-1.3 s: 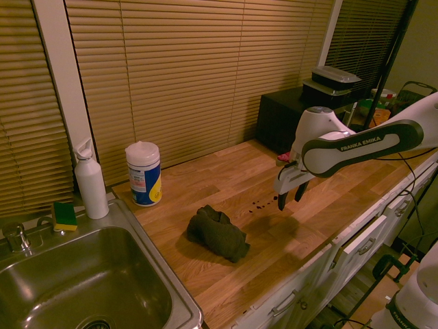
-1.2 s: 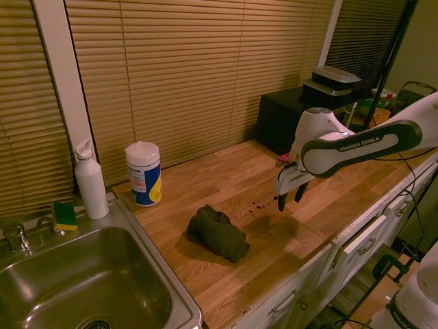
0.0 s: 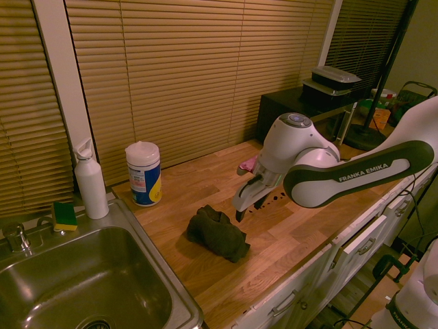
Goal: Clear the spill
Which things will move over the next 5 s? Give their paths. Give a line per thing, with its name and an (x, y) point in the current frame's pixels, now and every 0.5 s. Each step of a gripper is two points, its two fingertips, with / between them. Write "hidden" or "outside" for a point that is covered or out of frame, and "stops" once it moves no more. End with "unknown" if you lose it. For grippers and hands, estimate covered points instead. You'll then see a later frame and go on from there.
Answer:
dark green cloth: (218, 234) (218, 234) (218, 234) (218, 234) (220, 234) (225, 228) (234, 218) (247, 207) (260, 198) (272, 194) (286, 190)
gripper: (258, 210)/(242, 221) (236, 217)/(217, 231) (218, 220)/(198, 235) (217, 220)/(198, 234) (216, 222)/(201, 231) (217, 217)/(212, 220) (228, 207)/(224, 209) (244, 196)/(240, 198) (261, 186)/(257, 187) (274, 184)/(271, 185) (295, 180)/(291, 181)

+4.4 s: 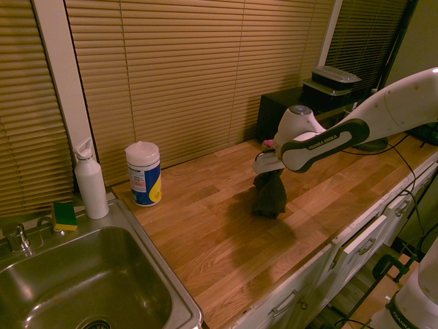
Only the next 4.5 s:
dark green cloth: (270, 195) (283, 191) (293, 188) (278, 198) (264, 209) (247, 219) (231, 227) (222, 230) stops
gripper: (271, 185)/(267, 186) (292, 181)/(288, 182) (293, 180)/(290, 181) (272, 188)/(268, 189) (254, 202)/(250, 203) (236, 213)/(232, 215) (216, 222)/(212, 224) (208, 226)/(204, 228) (207, 227)/(200, 231) (213, 217)/(196, 227)

